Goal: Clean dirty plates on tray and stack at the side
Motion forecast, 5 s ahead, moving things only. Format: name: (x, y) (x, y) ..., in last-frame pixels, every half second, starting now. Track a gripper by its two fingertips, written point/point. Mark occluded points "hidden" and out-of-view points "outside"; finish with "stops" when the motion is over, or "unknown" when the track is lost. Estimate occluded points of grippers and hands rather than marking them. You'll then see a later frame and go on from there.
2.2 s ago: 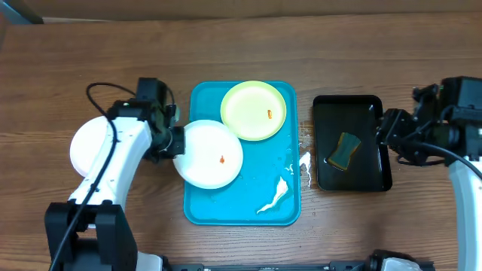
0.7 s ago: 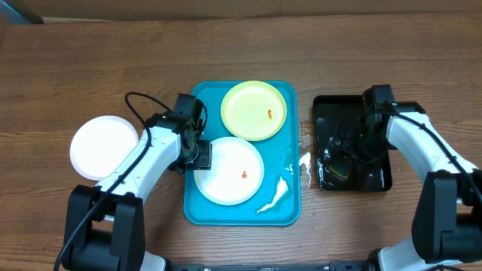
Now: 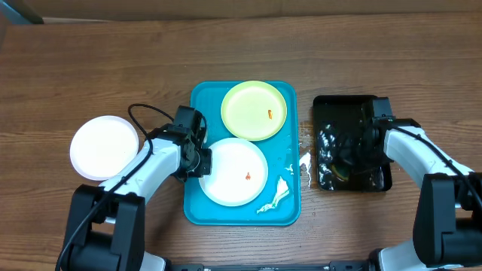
yellow-green plate: (253, 111) (255, 111) (256, 110) (257, 109) (263, 110) stops
green and yellow sponge: (343, 166) (343, 163) (337, 157) (330, 151) (273, 150) (244, 168) (253, 174) (269, 170) (277, 161) (296, 148) (328, 139)
robot's left gripper: (200, 169)/(201, 169) (201, 169)/(201, 169) (201, 169)/(201, 169) (201, 169)/(202, 169) (206, 167)/(206, 167) (206, 167)/(207, 167) (206, 167)/(207, 167) (210, 168)/(210, 168) (208, 167)/(208, 167) (207, 167)/(208, 167) (205, 171)/(205, 171)
robot's right gripper: (351, 165)/(351, 165) (350, 157)/(358, 161) (348, 168)/(350, 169) (349, 156)/(349, 156) (275, 155)/(275, 155) (247, 173)/(247, 173) (270, 171)/(270, 171) (286, 172)/(286, 172) (293, 159)/(293, 159) (305, 148)/(306, 148) (336, 138)/(336, 138)

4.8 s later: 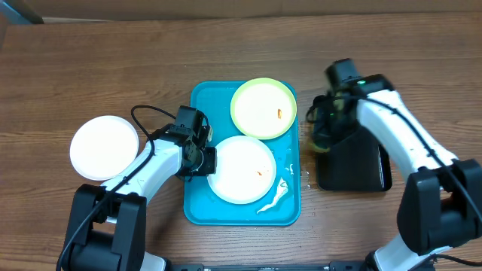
white plate: (242, 169) (228, 161) (238, 144) (286, 123) (332, 114) (349, 110) (345, 110) (346, 109) (347, 108) (264, 112) (196, 128)
green and yellow sponge: (322, 135) (337, 144) (346, 148) (347, 147) (347, 147) hidden hidden hidden hidden (347, 147) (347, 147)
robot's left gripper: (207, 169)/(207, 169) (197, 164)/(198, 164) (202, 136)/(202, 137) (256, 115)/(257, 115) (295, 94)/(295, 94) (329, 96)/(329, 96) (334, 97)/(334, 97) (339, 96)/(339, 96) (338, 95)/(338, 95) (268, 110)/(268, 110) (103, 139)/(104, 138)
robot's right gripper: (328, 139)/(328, 139) (343, 143)/(358, 149) (350, 135)/(364, 142) (370, 137)/(383, 148) (400, 140)/(411, 158) stops

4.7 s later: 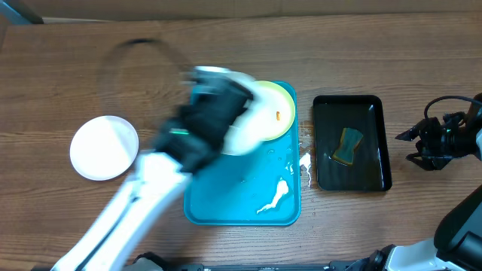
white plate: (231, 113) (173, 138) (115, 164) (107, 189) (108, 199) (108, 199) (90, 186) (93, 158) (107, 145) (111, 141) (111, 140)
pinkish-white plate: (104, 148) (104, 148) (104, 148) (104, 148) (104, 148) (104, 148) (104, 148) (104, 148) (111, 141) hidden hidden
robot's left gripper: (199, 110)/(199, 110) (67, 151)/(67, 151) (65, 176)/(80, 159) (100, 130)/(119, 118) (102, 153)/(102, 153) (96, 172)/(110, 155) (111, 156)/(112, 156) (118, 131)/(118, 131) (124, 125)/(134, 117) (133, 133)/(140, 128) (216, 109)/(233, 113)
robot's right gripper: (399, 139)/(409, 156) (399, 138)/(410, 156) (399, 138)/(410, 156) (393, 138)/(404, 154) (384, 137)/(396, 152) (384, 137)/(396, 152) (383, 137)/(396, 152) (383, 138)/(396, 153) (383, 139)/(395, 154) (383, 139)/(395, 154) (374, 140)/(388, 153)

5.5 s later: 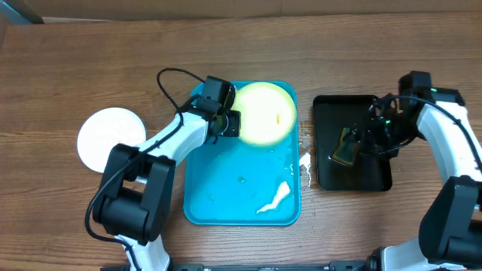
yellow-green plate: (263, 114) (255, 157) stops
green and yellow sponge: (346, 147) (346, 147) (346, 156) (348, 158) (348, 157) (348, 159) (348, 161) (348, 164) (348, 167) (346, 171) (342, 152)
robot's left gripper: (231, 124)/(233, 125) (220, 156)/(223, 156) (220, 162)/(228, 161) (215, 151)/(235, 150) (218, 157)/(235, 156) (221, 154)/(239, 155) (221, 153)/(240, 154) (214, 148)/(230, 150) (217, 155)/(220, 156) (221, 155)/(221, 155) (222, 156)/(222, 156)
robot's right gripper: (347, 141)/(363, 151) (343, 146)/(364, 157) (350, 161)/(350, 161) (348, 146)/(363, 152) (356, 156)/(356, 156) (353, 144)/(369, 150) (354, 163)/(354, 163) (356, 166)/(356, 166) (352, 157)/(361, 162) (352, 165)/(353, 166) (346, 149)/(346, 149)

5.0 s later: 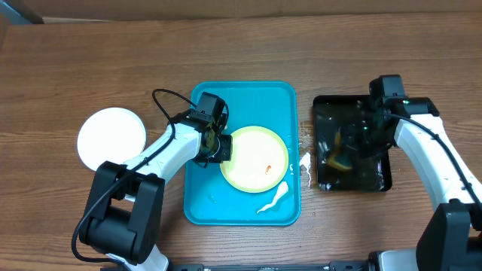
yellow-green plate: (254, 160) (255, 159) (256, 159) (257, 159) (255, 160) (239, 154) (239, 154) (265, 137) (293, 118) (317, 110) (339, 104)
green and yellow sponge: (342, 152) (275, 151) (254, 163) (266, 169) (278, 167) (296, 145) (344, 142) (344, 149) stops
robot's left gripper: (222, 156)/(222, 156) (223, 157)/(223, 157) (223, 159)/(223, 159) (222, 160)/(222, 160) (220, 162)/(220, 162) (205, 159)/(205, 159) (206, 159)/(206, 159) (206, 154)/(206, 154) (255, 109)/(255, 109) (297, 108)/(297, 108) (316, 96)/(316, 97)
robot's right gripper: (346, 149)/(346, 149) (278, 147)/(278, 147) (263, 162)/(263, 162) (284, 166)/(284, 166) (297, 164)/(297, 164) (308, 140)/(308, 140) (355, 135)/(356, 135) (347, 136)/(361, 142) (379, 126)/(394, 140) stops

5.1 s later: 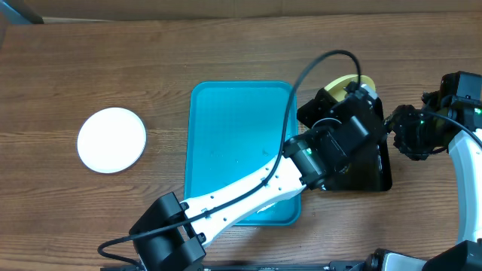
yellow-green plate: (343, 102) (341, 102) (343, 100) (343, 97) (307, 101) (228, 107) (129, 129) (106, 142) (111, 140) stops
robot's left gripper: (320, 93)/(320, 93) (326, 87)/(326, 87) (325, 87)/(326, 87) (331, 79)/(331, 79) (316, 89)/(316, 89) (210, 101)/(210, 101) (78, 144)/(79, 144) (74, 165)/(89, 149) (84, 140)/(103, 127) (176, 129)/(195, 131) (165, 144)/(205, 154)
robot's right gripper: (378, 129)/(394, 144) (378, 129)/(395, 144) (378, 129)/(395, 144) (378, 129)/(395, 145) (378, 130)/(394, 146) (378, 131)/(395, 146) (378, 131)/(395, 146) (378, 130)/(395, 146) (378, 131)/(395, 146) (346, 138)/(365, 147) (307, 140)/(335, 143)

